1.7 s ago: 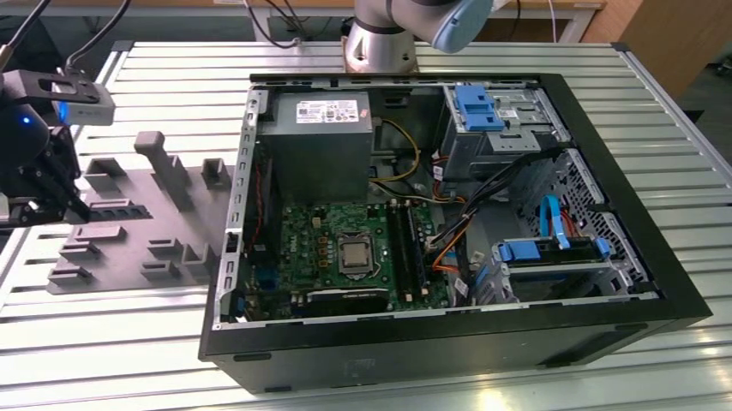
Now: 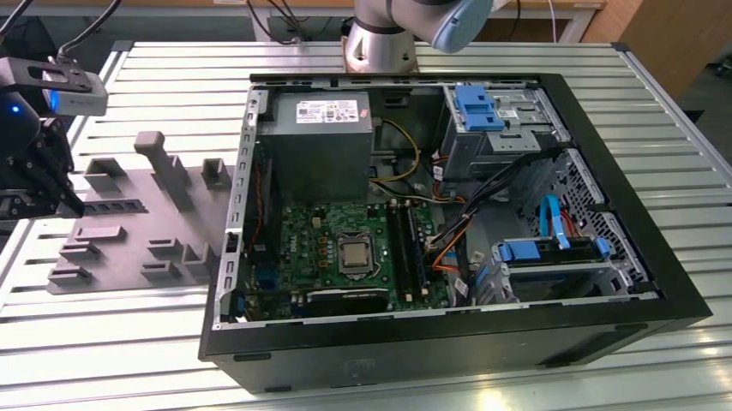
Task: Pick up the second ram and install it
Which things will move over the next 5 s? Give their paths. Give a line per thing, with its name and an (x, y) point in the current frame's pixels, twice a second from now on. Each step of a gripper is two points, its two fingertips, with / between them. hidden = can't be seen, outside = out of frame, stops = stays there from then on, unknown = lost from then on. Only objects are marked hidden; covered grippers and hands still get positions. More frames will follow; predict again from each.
RAM stick: (80, 210) (79, 208) (78, 207) (76, 205) (75, 203) (73, 201) (71, 199) (69, 197) (68, 195) stops
gripper: (78, 213)/(77, 216) (76, 211)/(75, 214) (75, 210)/(74, 213) (73, 208)/(72, 211) (71, 206)/(70, 209) (69, 204)/(68, 208) (68, 203)/(66, 206) (66, 201)/(64, 204) (64, 199)/(63, 202) stops

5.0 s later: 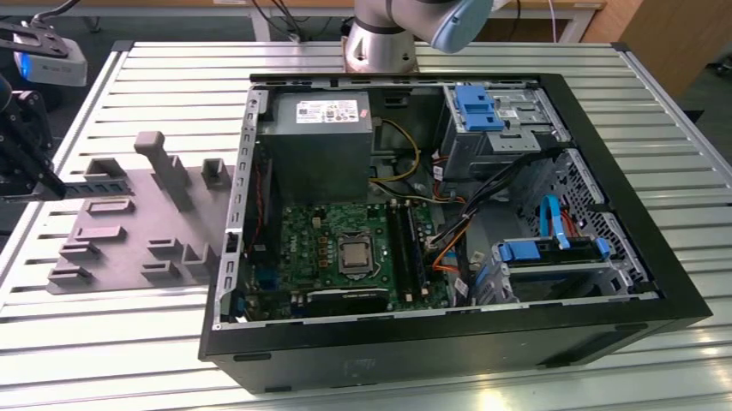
RAM stick: (64, 191) (62, 189) (59, 187) (57, 185) (55, 182) (53, 180) (51, 178) (49, 176) (47, 174) (45, 171) (43, 168)
gripper: (60, 196)/(59, 199) (58, 194)/(57, 197) (56, 192)/(55, 195) (54, 190)/(53, 193) (52, 188)/(51, 191) (50, 186)/(49, 189) (48, 184)/(46, 187) (46, 181)/(44, 185) (44, 179)/(42, 183) (41, 177)/(40, 180) (39, 175)/(38, 178)

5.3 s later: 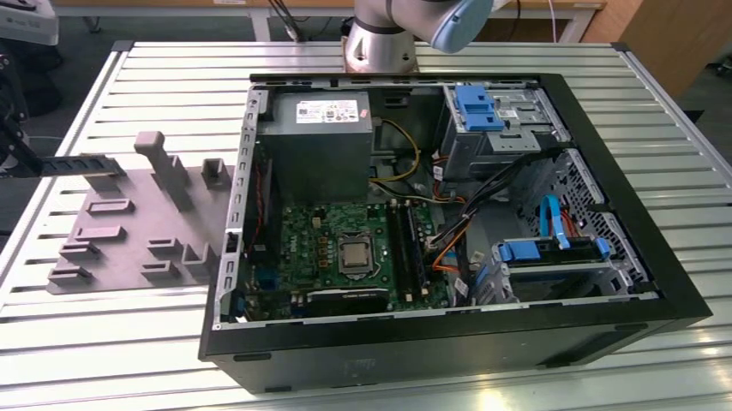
RAM stick: (42, 167) (40, 164) (37, 162) (34, 159) (32, 156) (29, 152) (27, 149) stops
gripper: (38, 173)/(36, 177) (36, 171)/(34, 174) (33, 168)/(32, 172) (31, 166)/(29, 169) (28, 163)/(26, 166) (25, 160)/(24, 164) (22, 157)/(20, 160) stops

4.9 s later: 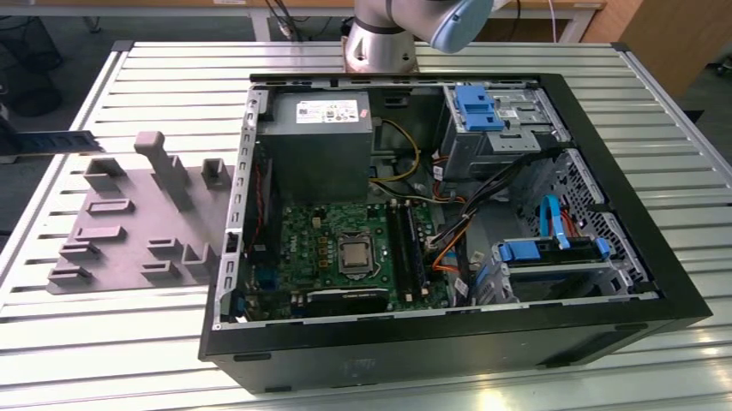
RAM stick: (26, 144) (29, 144) (31, 143) (34, 143) (36, 143) (39, 143) (41, 143) (43, 143) (45, 143) stops
gripper: (21, 152)/(19, 156) (25, 152)/(23, 156) (27, 152)/(25, 156) (29, 152)/(28, 156) (32, 152)/(30, 156) (34, 152)/(32, 156) (36, 152)/(34, 156) (38, 152)/(37, 155) (42, 152)/(40, 155) stops

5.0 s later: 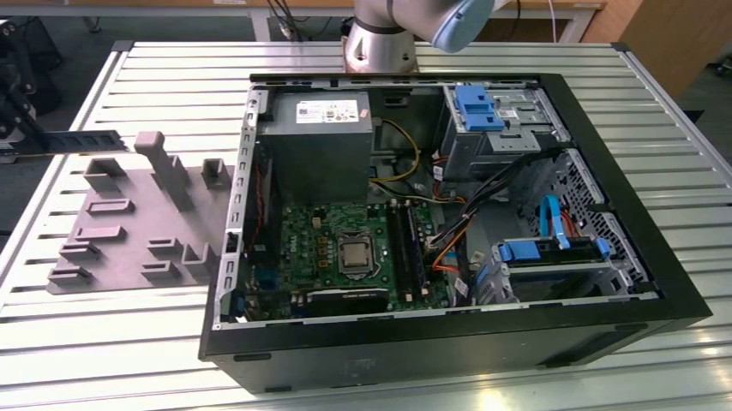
RAM stick: (50, 143) (53, 143) (56, 143) (59, 143) (62, 143) (66, 143) (69, 143) (71, 143) (75, 143) (78, 143) (82, 143)
gripper: (47, 152)/(45, 155) (50, 152)/(48, 155) (53, 152)/(51, 155) (56, 152)/(55, 155) (60, 152)/(58, 155) (63, 152)/(62, 155) (67, 152)/(65, 155) (70, 151)/(68, 155) (73, 151)/(72, 155) (77, 151)/(75, 155) (80, 151)/(78, 155)

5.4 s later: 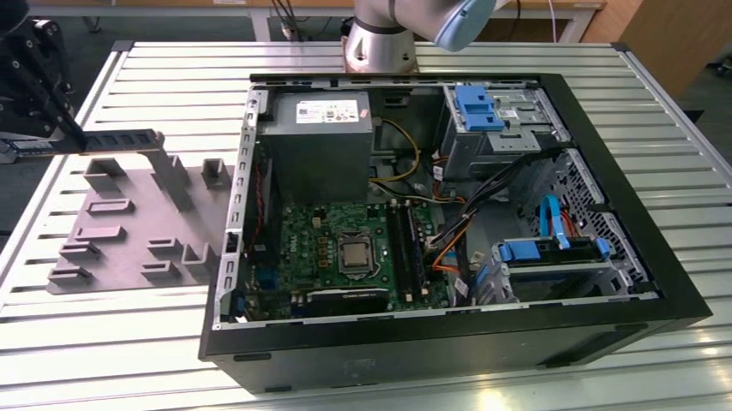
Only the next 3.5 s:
RAM stick: (85, 143) (88, 142) (91, 142) (95, 142) (98, 142) (101, 142) (104, 142) (108, 142)
gripper: (82, 151)/(81, 155) (86, 151)/(84, 154) (89, 151)/(88, 154) (93, 151)/(91, 154) (96, 151)/(95, 154) (99, 151)/(98, 154) (103, 151)/(101, 154) (106, 151)/(104, 154)

